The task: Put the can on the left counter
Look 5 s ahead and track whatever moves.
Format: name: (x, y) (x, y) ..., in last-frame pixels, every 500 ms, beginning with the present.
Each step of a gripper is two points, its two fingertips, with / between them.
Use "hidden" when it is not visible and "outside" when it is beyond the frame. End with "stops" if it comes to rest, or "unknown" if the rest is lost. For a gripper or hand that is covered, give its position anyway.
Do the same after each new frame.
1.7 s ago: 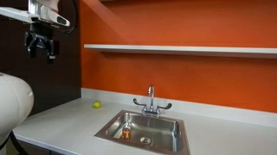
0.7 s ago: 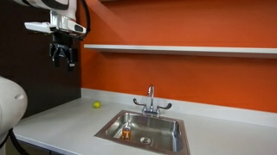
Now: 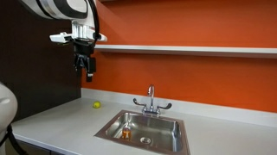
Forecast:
gripper: (90, 81)/(80, 77) (101, 92)/(92, 87) (109, 106)/(101, 100) (116, 115)/(107, 109) (120, 121)/(110, 115) (124, 124)/(113, 119) (128, 127)/(117, 122) (131, 129)/(121, 124) (132, 131)/(122, 126) (132, 133)/(122, 128) (132, 135)/(121, 130)

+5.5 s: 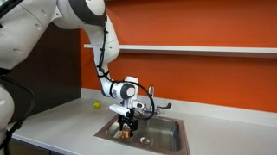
orange soda can: (126, 135) (127, 135) (127, 134) (127, 133) (128, 129) (129, 124) (123, 118) (113, 112) (103, 105) (92, 104) (88, 107)
gripper: (131, 136)/(121, 131) (130, 137)/(123, 133) (130, 136)/(123, 133) (129, 135)/(123, 132) (131, 129)/(124, 126) (133, 122)/(126, 120) (130, 117)/(123, 115) (120, 110)/(113, 107) (107, 104)/(100, 102) (96, 102)/(88, 101) (92, 105)/(83, 104)

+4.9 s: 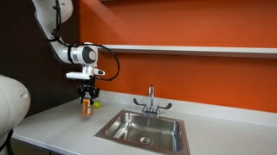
orange soda can: (88, 106) (87, 113) (87, 115) stops
gripper: (92, 104)/(83, 103) (91, 110)/(83, 109) (91, 112)/(83, 111) (90, 114)/(82, 113) (90, 114)/(81, 113) (92, 111)/(80, 110) (93, 104)/(81, 103) (93, 98)/(80, 96) (88, 95)/(75, 93) (78, 93)/(64, 90) (74, 92)/(60, 89)

